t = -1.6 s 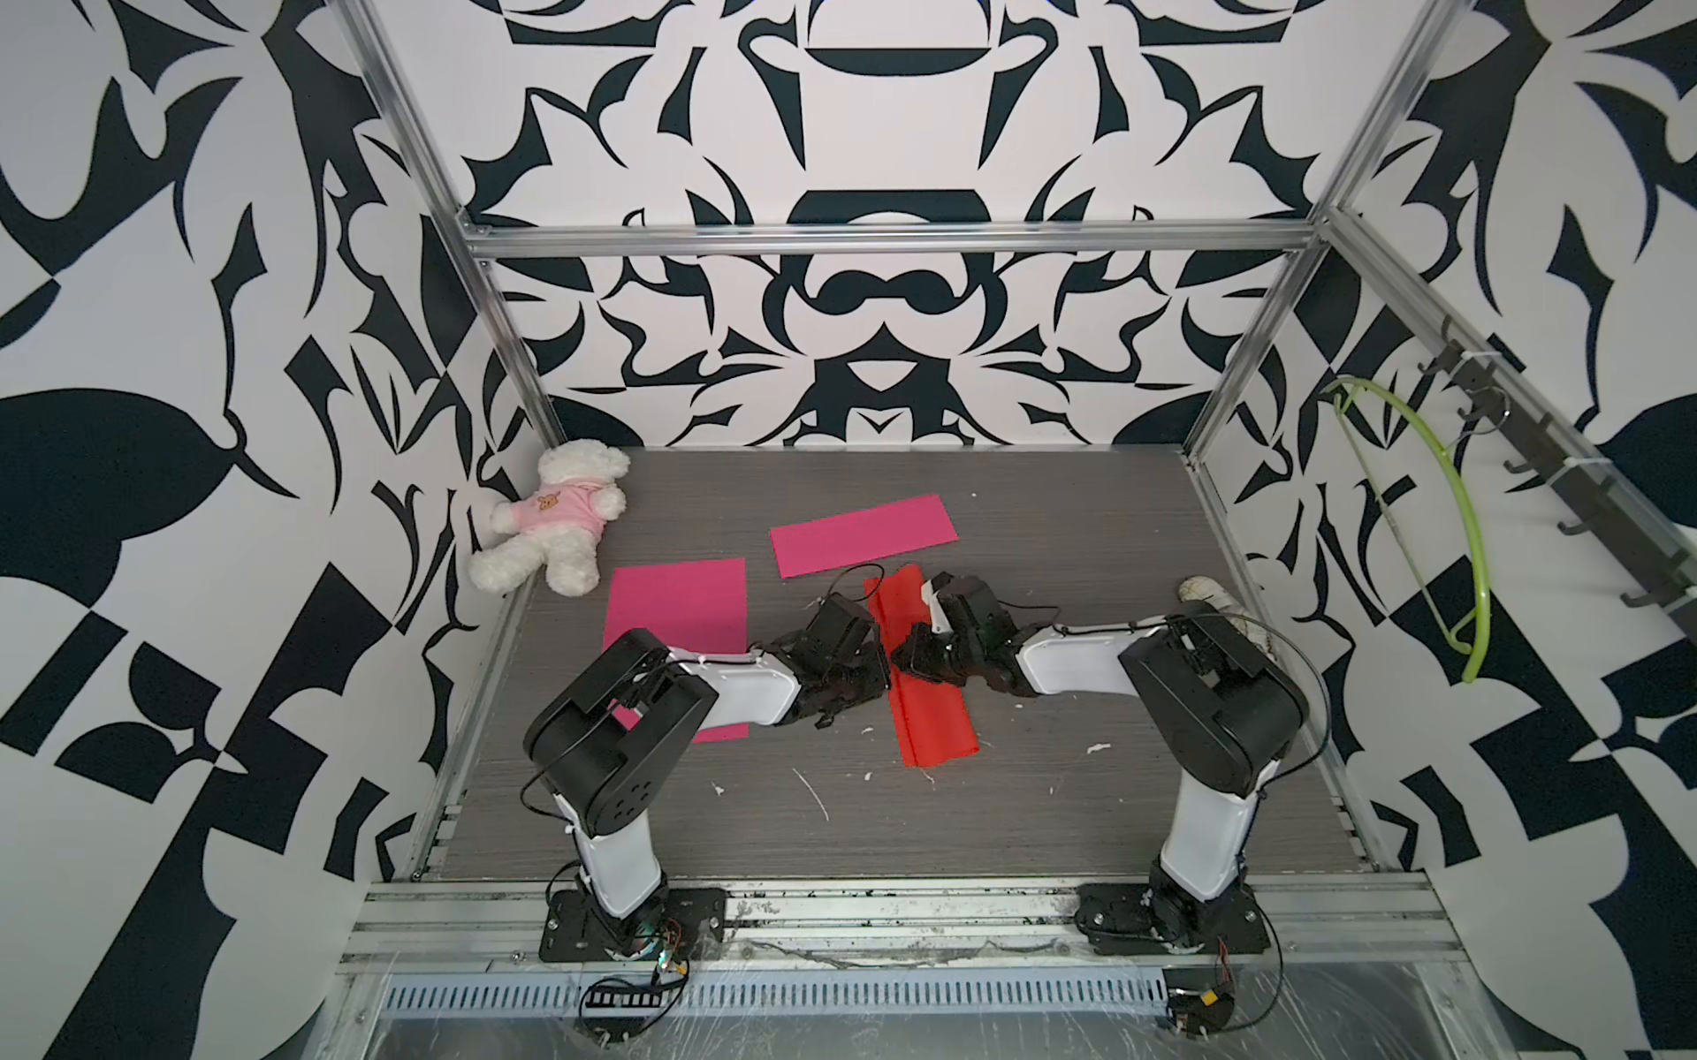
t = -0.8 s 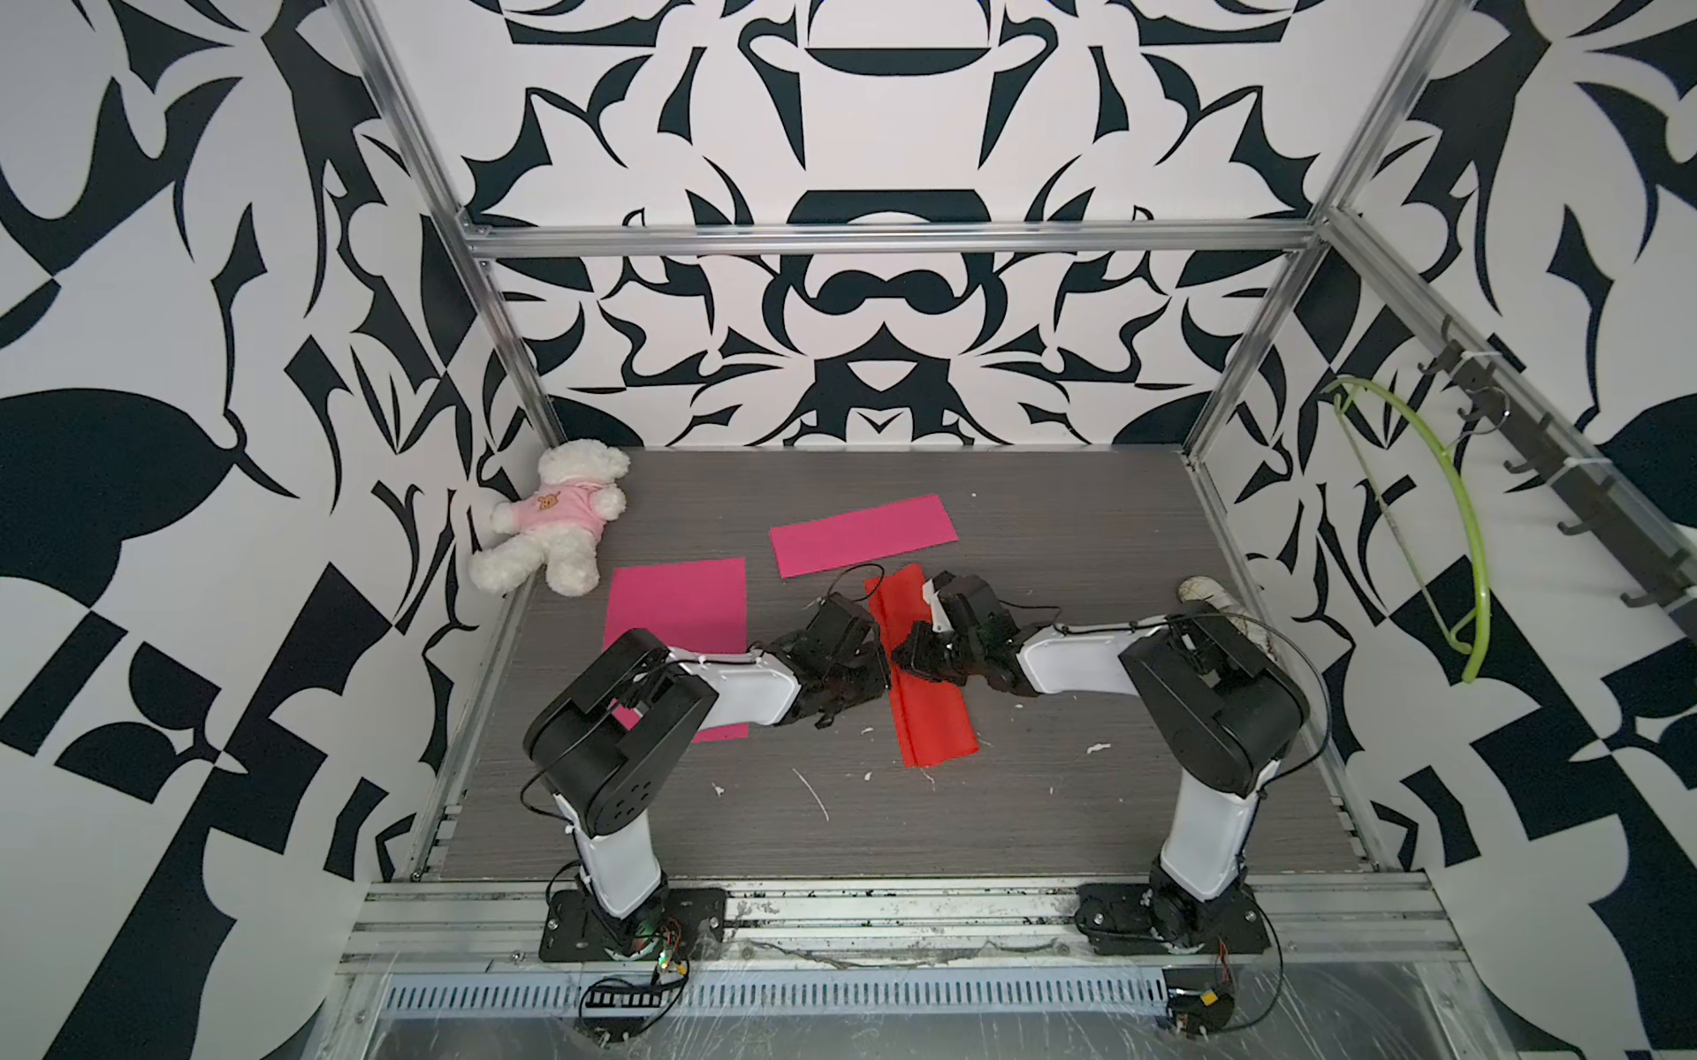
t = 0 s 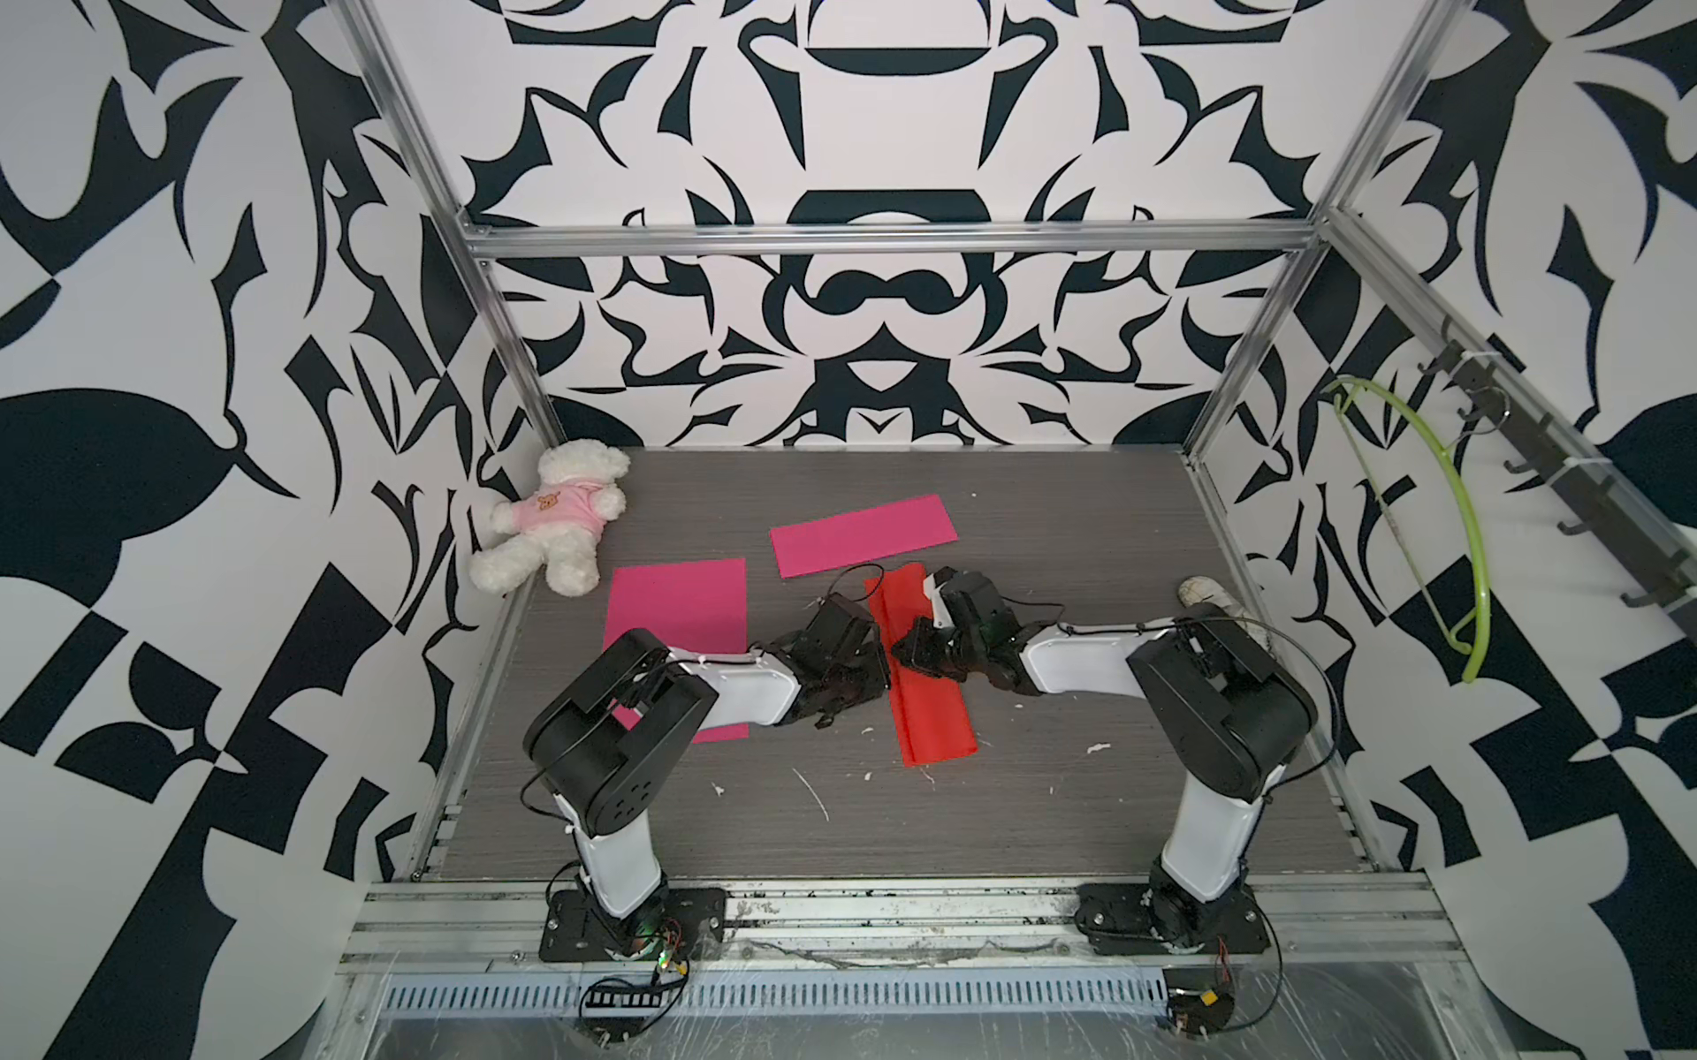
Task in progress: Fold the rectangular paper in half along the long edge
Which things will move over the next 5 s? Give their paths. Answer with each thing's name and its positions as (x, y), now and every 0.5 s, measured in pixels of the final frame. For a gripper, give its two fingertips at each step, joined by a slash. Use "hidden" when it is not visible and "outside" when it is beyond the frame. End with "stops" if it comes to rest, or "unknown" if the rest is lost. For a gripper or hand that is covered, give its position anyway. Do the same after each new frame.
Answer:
right gripper: (891, 649)/(894, 657) (888, 649)/(891, 657) (888, 649)/(891, 657) (886, 648)/(889, 656) (884, 647)/(887, 655) (885, 647)/(887, 655) (888, 649)/(890, 657) (888, 647)/(891, 655) (904, 645)/(906, 653) (923, 642)/(926, 650) (951, 638)/(954, 646)

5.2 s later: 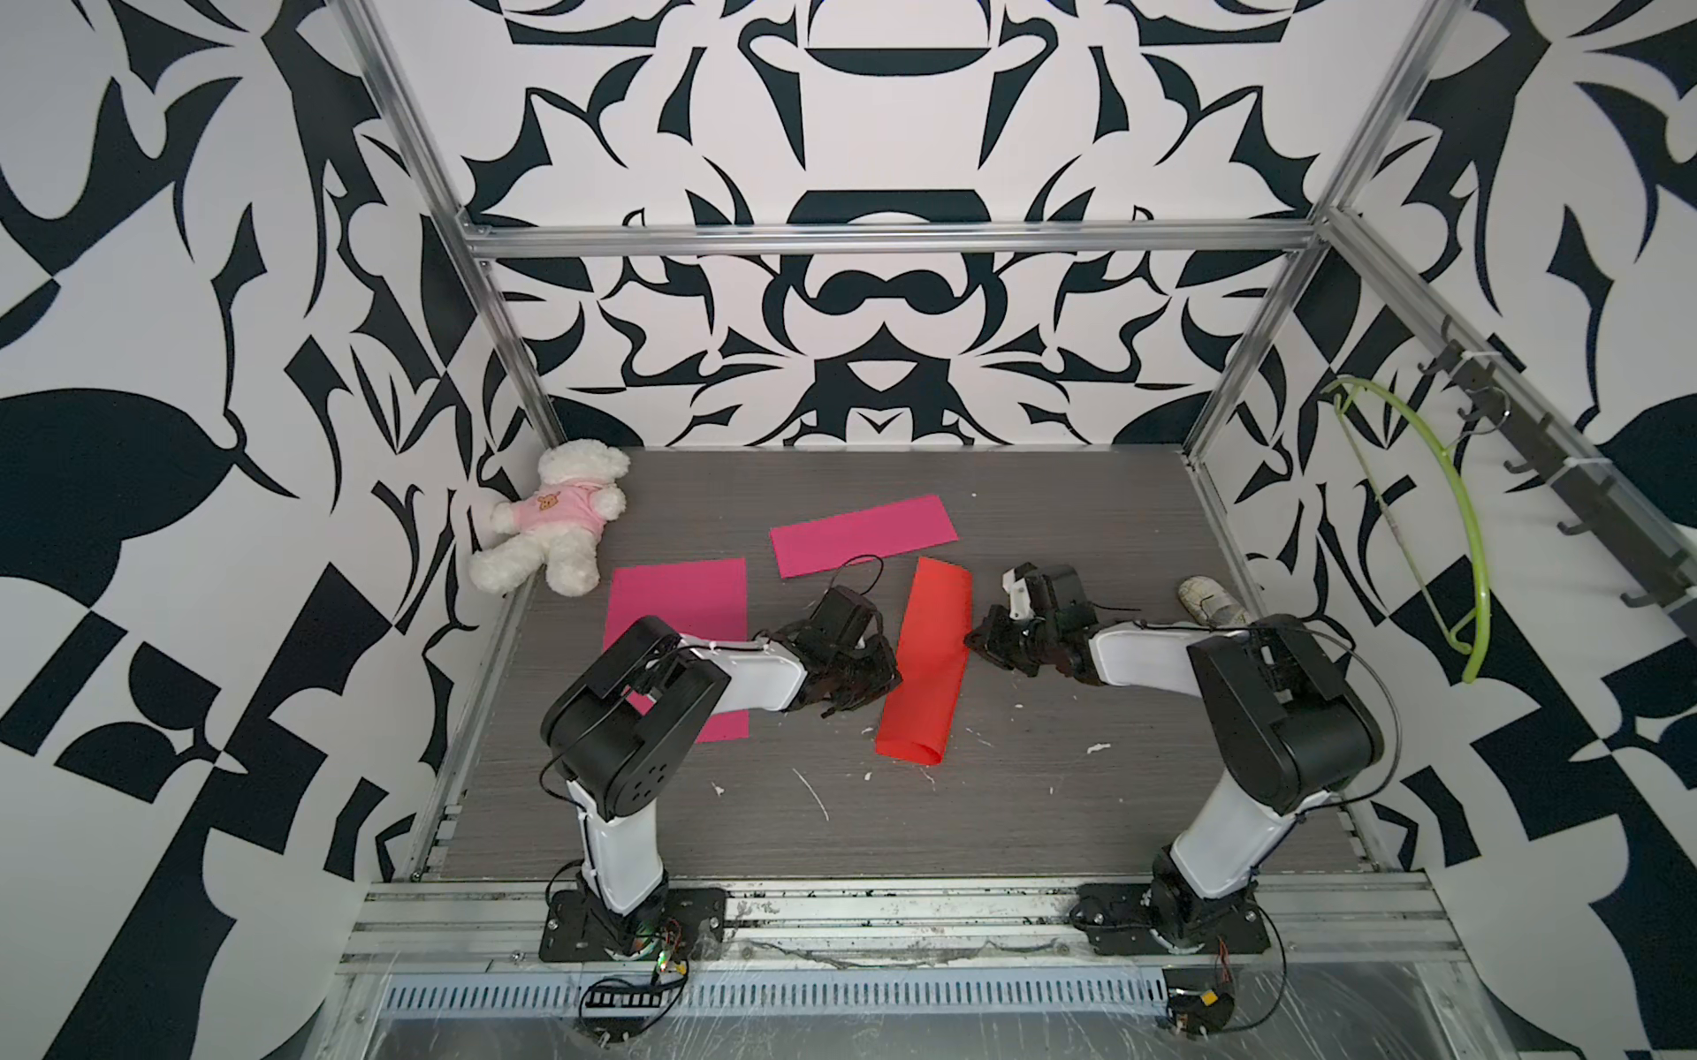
right gripper: (965, 636)/(968, 644) (923, 652)/(925, 660) (947, 686)/(949, 694) (948, 667)/(951, 675) (946, 648)/(948, 656) (939, 651)/(941, 659) (939, 675)/(941, 683) stops

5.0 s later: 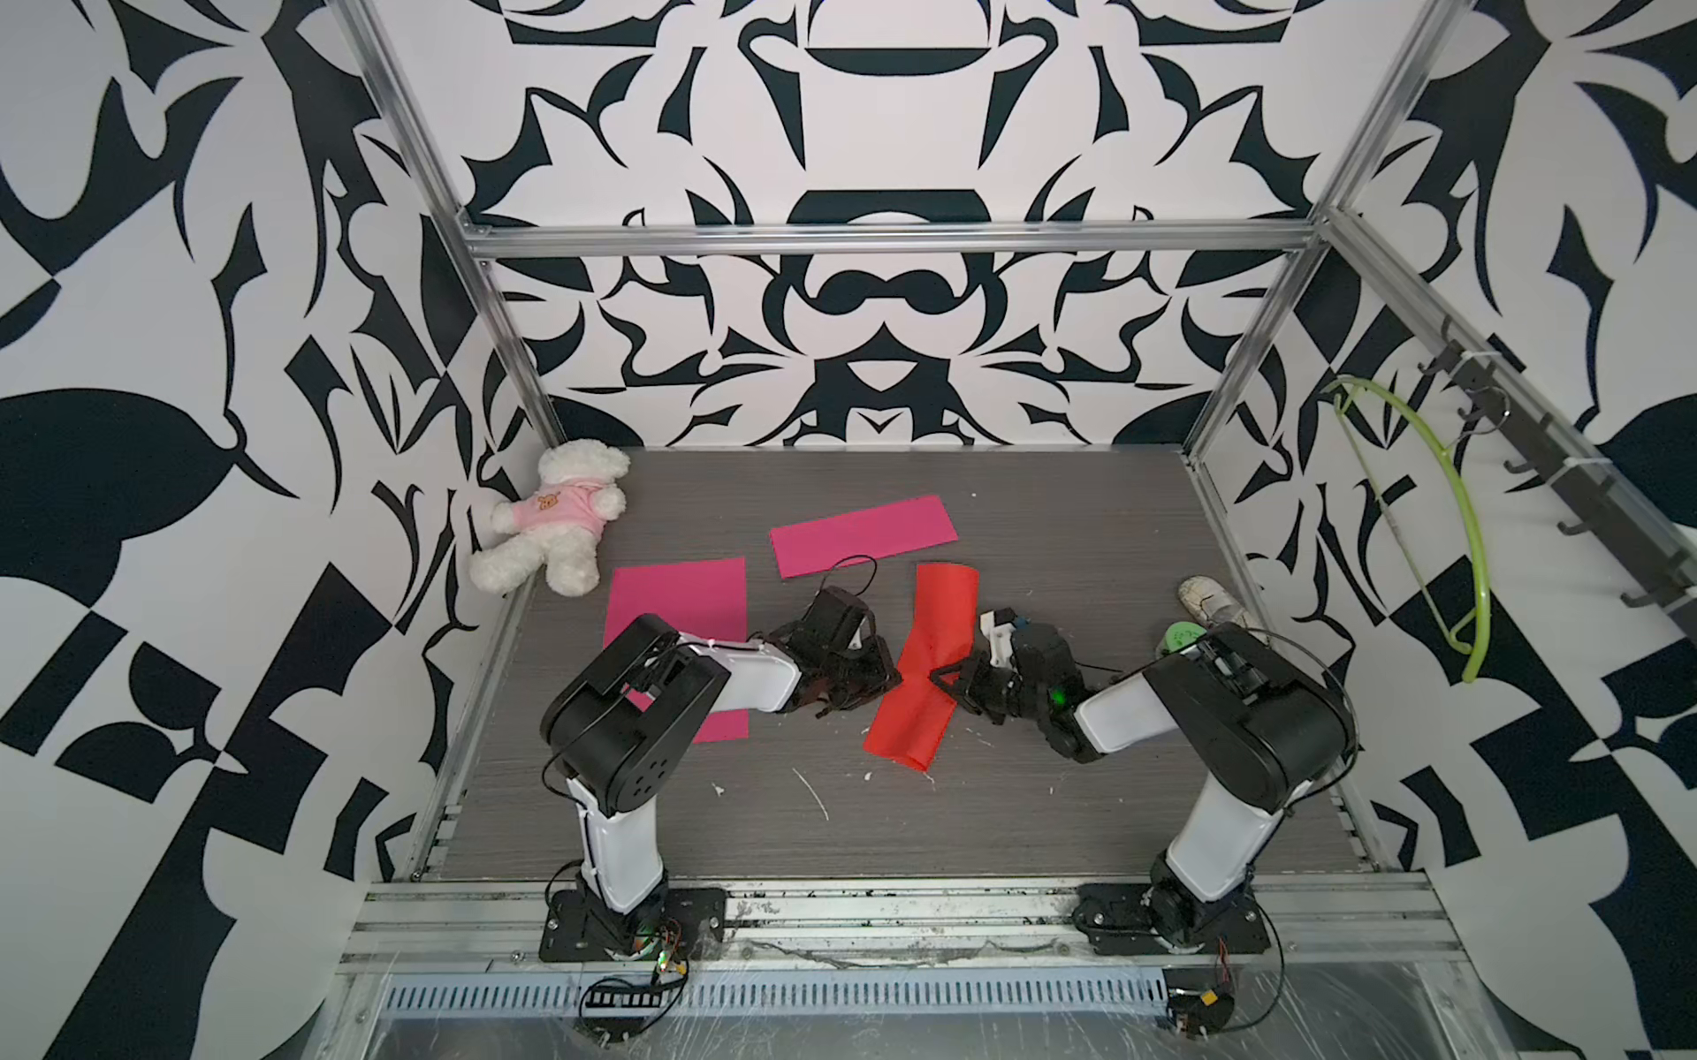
red paper sheet: (931, 662) (931, 657) (917, 617) (913, 613) (912, 612) stops
left gripper: (901, 676)/(899, 684) (896, 649)/(894, 665) (880, 644)/(875, 657) (894, 632)/(891, 643) (903, 622)/(900, 630) (909, 618)/(906, 626) stops
right gripper: (928, 670)/(931, 678) (931, 660)/(933, 668) (917, 625)/(920, 631) (910, 621)/(913, 628) (909, 620)/(912, 628) (909, 618)/(912, 626) (909, 616)/(912, 624) (914, 604)/(916, 612) (923, 579)/(926, 587) (927, 553)/(929, 561) (924, 527)/(924, 535)

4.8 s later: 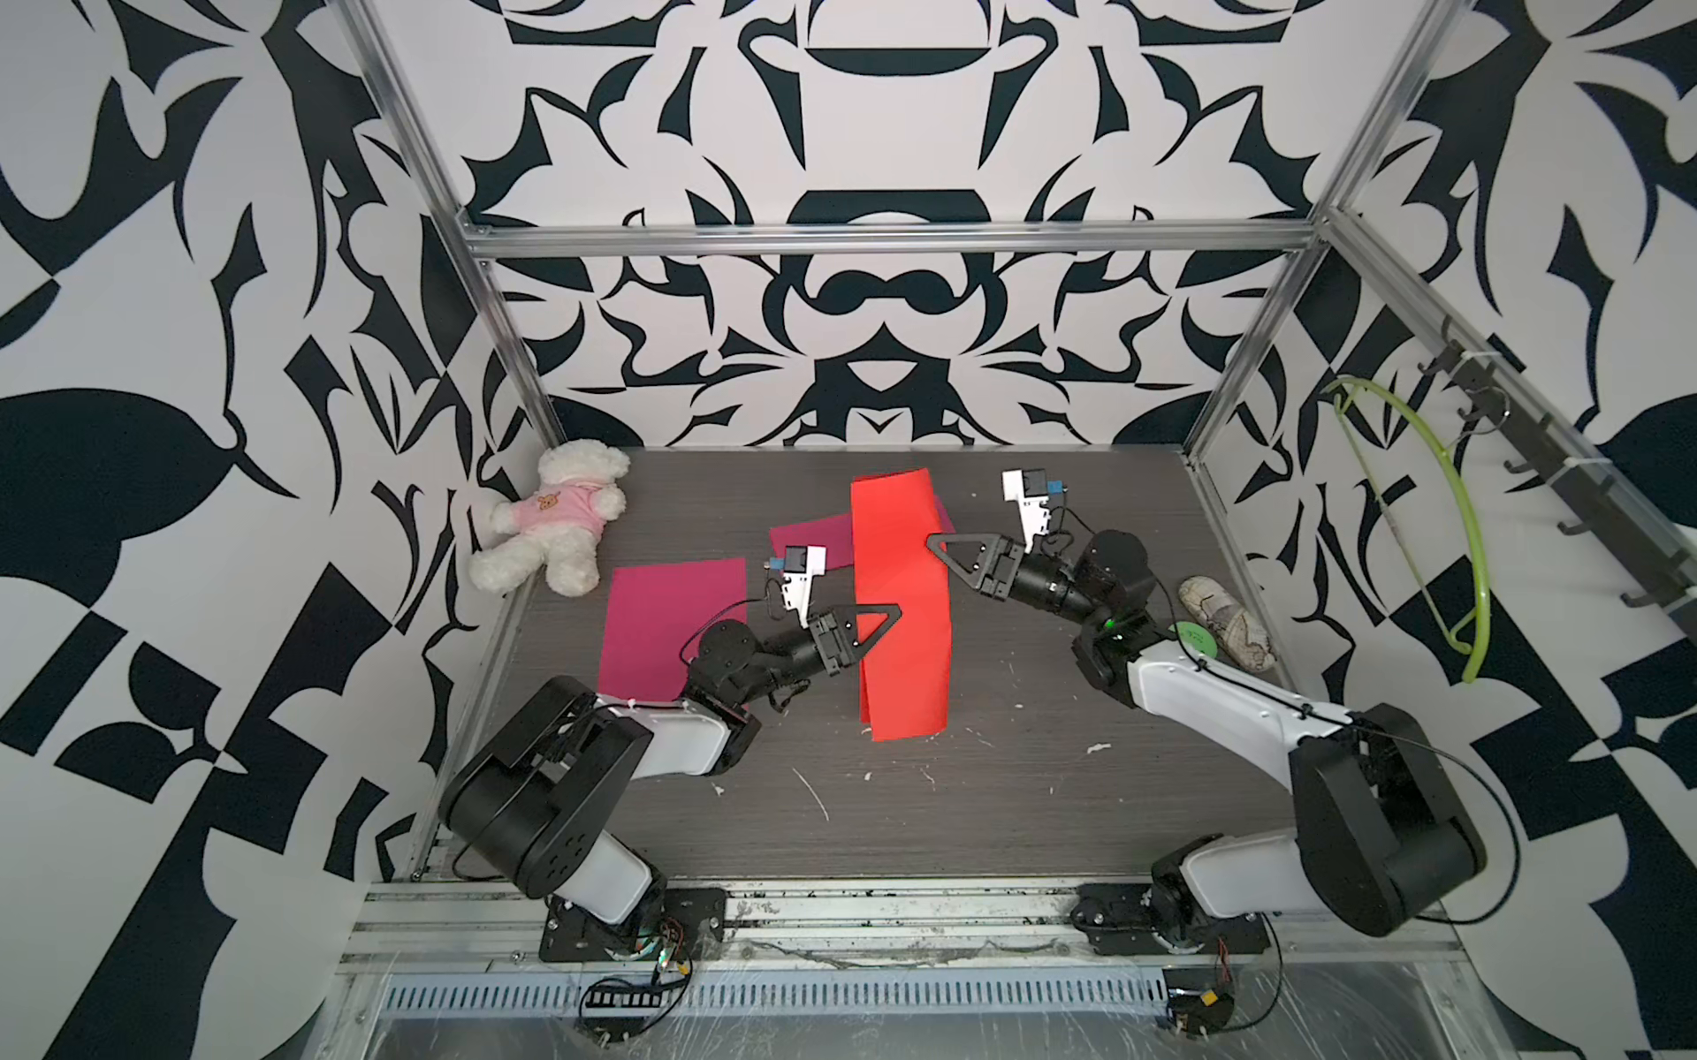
red paper sheet: (901, 604) (901, 604) (899, 604) (901, 604) (904, 587) (907, 568) (905, 547) (894, 522) (875, 493) (878, 501) (881, 542)
left gripper: (901, 607)/(899, 615) (901, 607)/(899, 615) (901, 609)/(899, 617) (901, 609)/(899, 617) (906, 592)/(903, 600) (909, 573)/(907, 581) (907, 552)/(905, 560) (894, 526)/(894, 534) (875, 493)/(875, 501) (877, 503)/(877, 511) (882, 542)/(881, 550)
right gripper: (925, 535)/(925, 543) (923, 514)/(923, 522) (923, 485)/(923, 493) (931, 472)/(931, 480) (931, 519)/(931, 527) (932, 558)/(932, 566) (939, 566)/(939, 574) (940, 573)/(941, 581) (936, 575)/(939, 583) (951, 583)/(949, 598) (959, 597)/(957, 612)

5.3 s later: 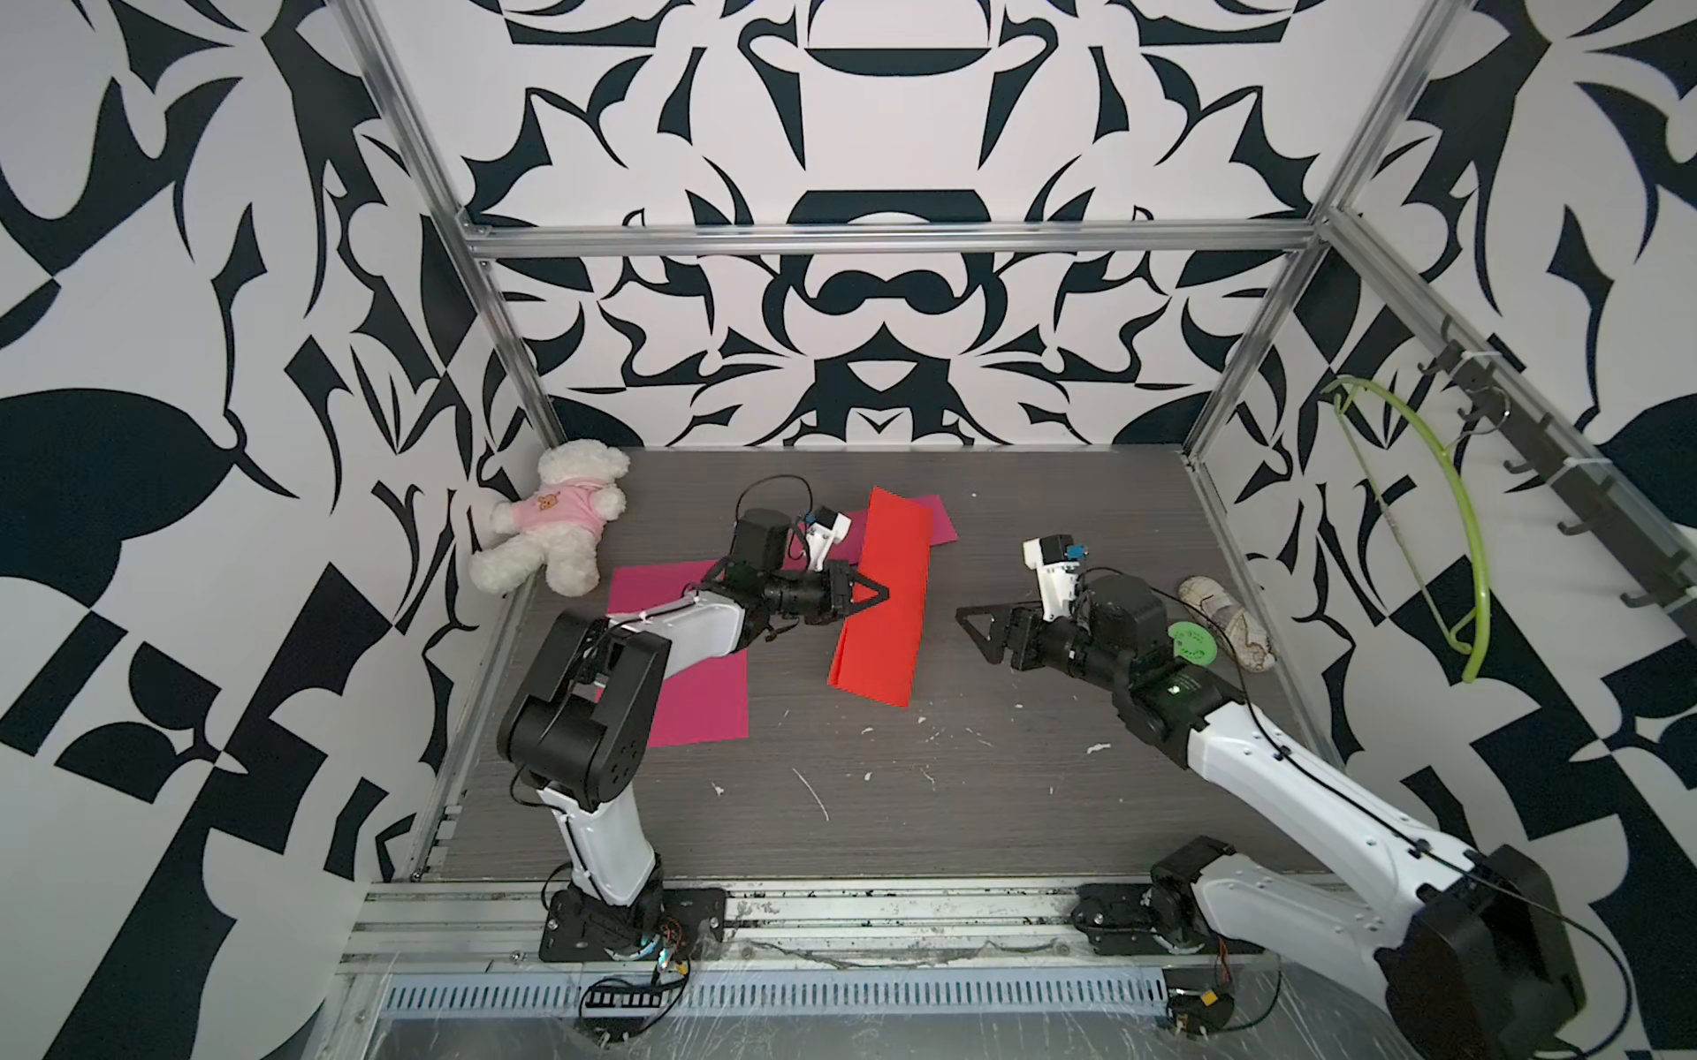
red paper sheet: (883, 596) (894, 647) (904, 686) (902, 695) (904, 696) (907, 694) (934, 707) stops
left gripper: (888, 591)/(886, 599) (904, 641)/(899, 647) (909, 678)/(901, 684) (896, 663)/(884, 681) (900, 692)/(890, 712) (908, 731)/(903, 750) stops
right gripper: (957, 609)/(960, 620) (955, 615)/(957, 625) (957, 625)/(960, 636) (959, 643)/(964, 656) (940, 649)/(945, 663) (915, 652)/(921, 667) (944, 680)/(949, 698) (942, 700)/(947, 717) (936, 723)/(942, 740) (926, 738)/(934, 757) (923, 737)/(931, 755)

